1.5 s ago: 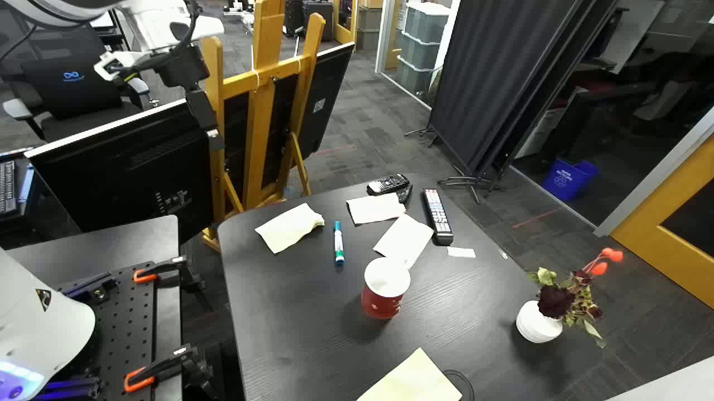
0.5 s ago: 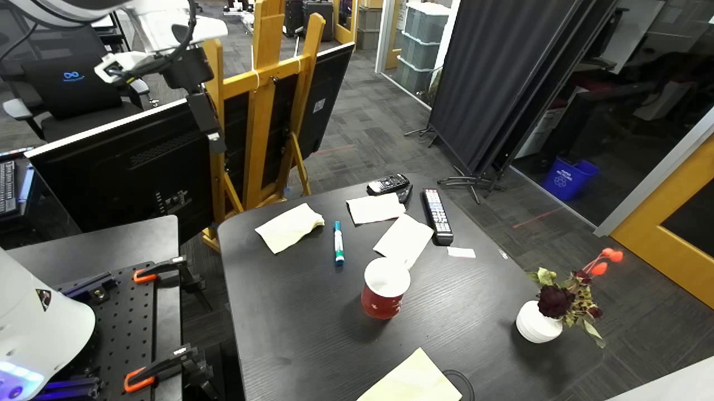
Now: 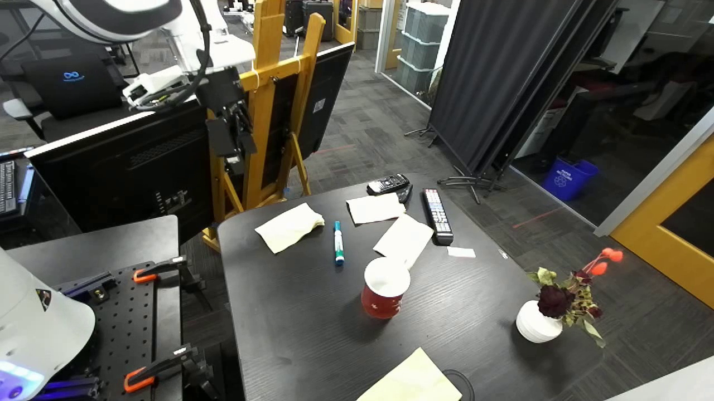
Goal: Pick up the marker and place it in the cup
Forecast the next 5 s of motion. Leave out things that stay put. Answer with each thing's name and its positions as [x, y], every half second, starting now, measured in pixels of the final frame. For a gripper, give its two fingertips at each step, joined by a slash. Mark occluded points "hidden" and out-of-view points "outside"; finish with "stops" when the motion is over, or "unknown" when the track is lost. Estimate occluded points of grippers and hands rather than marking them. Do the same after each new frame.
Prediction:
teal marker: [338, 243] [338, 243] [338, 243] [338, 243] [338, 243] [338, 243] [338, 243] [338, 243] [341, 242] [341, 235] [340, 219]
gripper: [243, 171]/[252, 152] [267, 184]/[284, 162] [288, 192]/[314, 172] [309, 203]/[339, 185] [316, 218]/[347, 204] [318, 229]/[349, 219] [323, 239]/[355, 232] [327, 246]/[355, 240] [337, 248]/[348, 246] [339, 240]/[346, 239] [339, 222]/[346, 219]

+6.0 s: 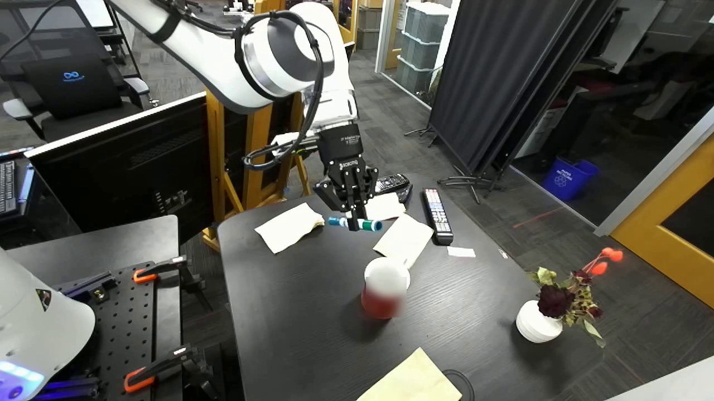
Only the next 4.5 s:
teal marker: [355, 224] [367, 233] [364, 242] [378, 242] [387, 246] [389, 254] [392, 260] [397, 264] [395, 269] [392, 281]
gripper: [356, 228]/[363, 225] [369, 238]/[376, 234] [365, 246]/[372, 242] [376, 247]/[383, 243] [390, 250]/[397, 245] [388, 259]/[395, 254] [394, 264]/[401, 259] [399, 267]/[406, 263] [395, 273]/[402, 269] [386, 279]/[402, 268]

